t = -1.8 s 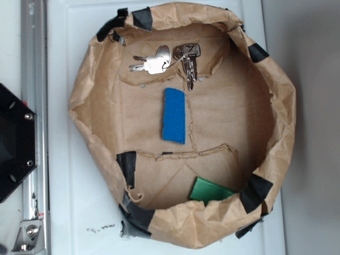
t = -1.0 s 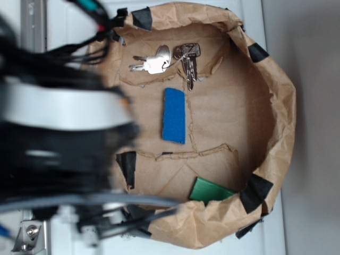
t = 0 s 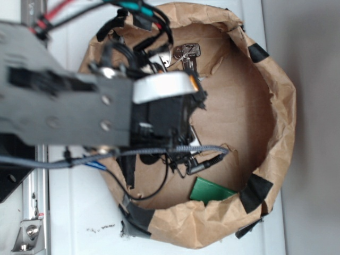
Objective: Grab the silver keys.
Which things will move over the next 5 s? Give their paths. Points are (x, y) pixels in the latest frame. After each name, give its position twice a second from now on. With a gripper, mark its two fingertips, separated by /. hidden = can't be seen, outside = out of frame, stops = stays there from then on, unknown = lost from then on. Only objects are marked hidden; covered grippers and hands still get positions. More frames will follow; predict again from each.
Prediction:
flat blue piece: hidden (174, 116) (174, 116) (171, 116) (167, 116) (164, 116) stops
robot's right gripper: (161, 94)/(183, 148) (179, 91)/(200, 139) (194, 67)/(217, 111) (190, 58)/(213, 101) (177, 56)/(197, 99) (175, 66)/(194, 109) (180, 72)/(198, 113) (183, 77)/(196, 108) (187, 84)/(193, 96) stops

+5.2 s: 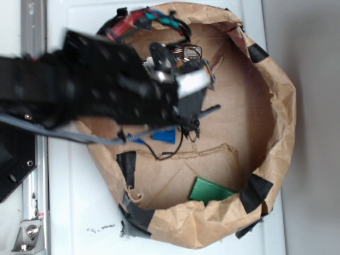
flat blue piece: (164, 116) (164, 116) (164, 116) (164, 116) (164, 116) (164, 116) (164, 116) (164, 116) (159, 118) (148, 122) (141, 125)
robot's right gripper: (186, 87)/(191, 98) (185, 84)/(191, 96) (186, 80)/(192, 92) (181, 78)/(192, 105) (180, 77)/(195, 118) (181, 72)/(197, 113) (195, 64)/(216, 102) (194, 70)/(211, 99) (183, 80)/(190, 94) (155, 71)/(165, 100) (152, 68)/(164, 113)

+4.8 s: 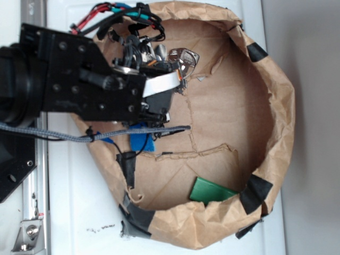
silver keys: (170, 63) (170, 63) (170, 63) (170, 63) (170, 63) (170, 63) hidden hidden (183, 59) (183, 59) (180, 56)
robot's right gripper: (152, 69)/(163, 112) (152, 68)/(164, 113) (156, 67)/(166, 112) (165, 56)/(171, 100) (166, 51)/(172, 96) (164, 53)/(173, 96) (179, 54)/(192, 96) (186, 56)/(199, 96) (190, 71)/(195, 89) (189, 73)/(193, 85) (190, 71)/(193, 83)

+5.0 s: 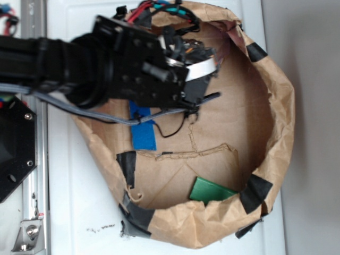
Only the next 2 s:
robot's right gripper: (190, 71)/(193, 83) (162, 79)/(165, 91) (156, 80)/(158, 94) (160, 88)/(162, 103) (170, 129)/(172, 144)

